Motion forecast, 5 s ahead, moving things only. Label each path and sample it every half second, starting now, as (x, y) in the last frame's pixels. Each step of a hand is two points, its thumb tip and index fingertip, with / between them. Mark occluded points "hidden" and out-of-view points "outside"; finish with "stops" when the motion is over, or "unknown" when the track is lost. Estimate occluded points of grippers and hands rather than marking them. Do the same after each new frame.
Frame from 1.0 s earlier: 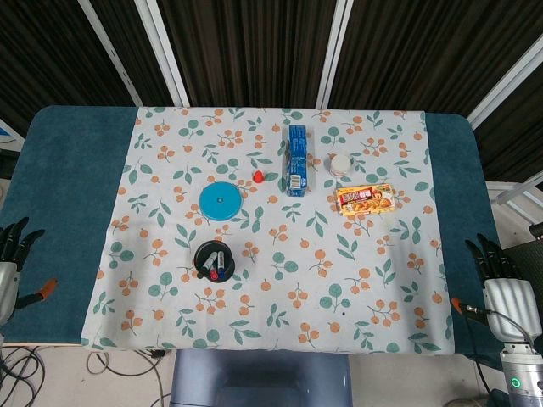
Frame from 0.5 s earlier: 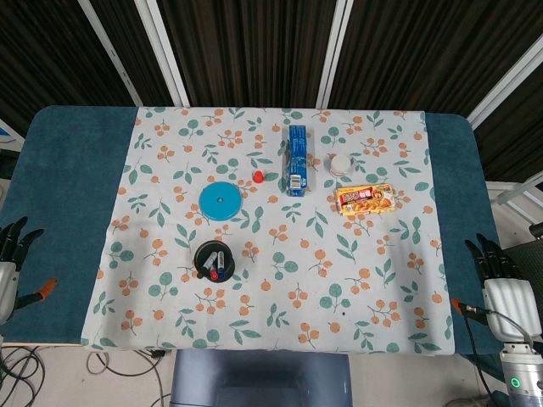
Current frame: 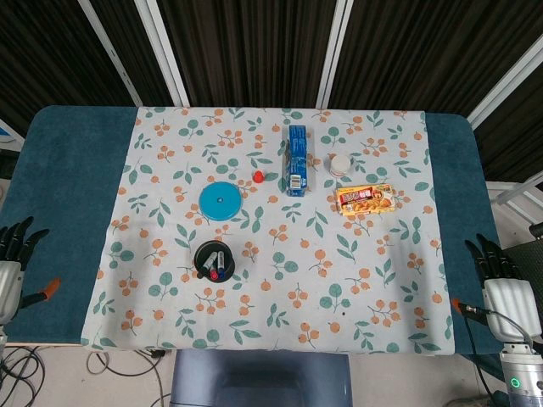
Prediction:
left robot hand: (59, 279)/(48, 230) (109, 274)/(112, 229) (166, 273)/(176, 250) (184, 276)/(191, 257) (193, 278)/(196, 258) (196, 275)/(200, 258) (200, 276)/(204, 267) (201, 277)/(205, 270) stops

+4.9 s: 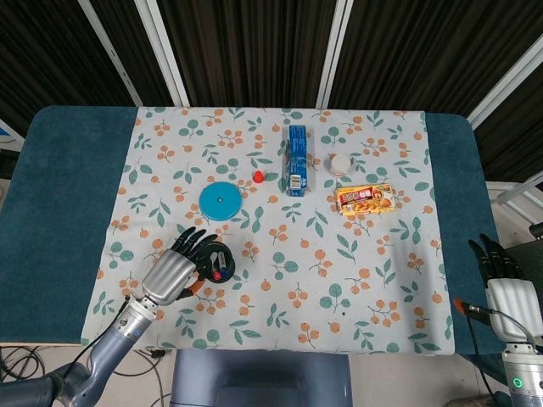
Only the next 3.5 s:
black-capped white marker: (209, 265) (207, 264) (189, 258) (163, 246) (166, 241) (176, 248) (176, 264) (176, 273)
left robot hand: (203, 281)/(208, 274) (203, 279)/(206, 271) (179, 272)/(177, 266) (151, 258)/(146, 254) (156, 249)/(152, 245) (176, 252)/(174, 247) (183, 262)/(189, 250) (173, 269)/(184, 243)

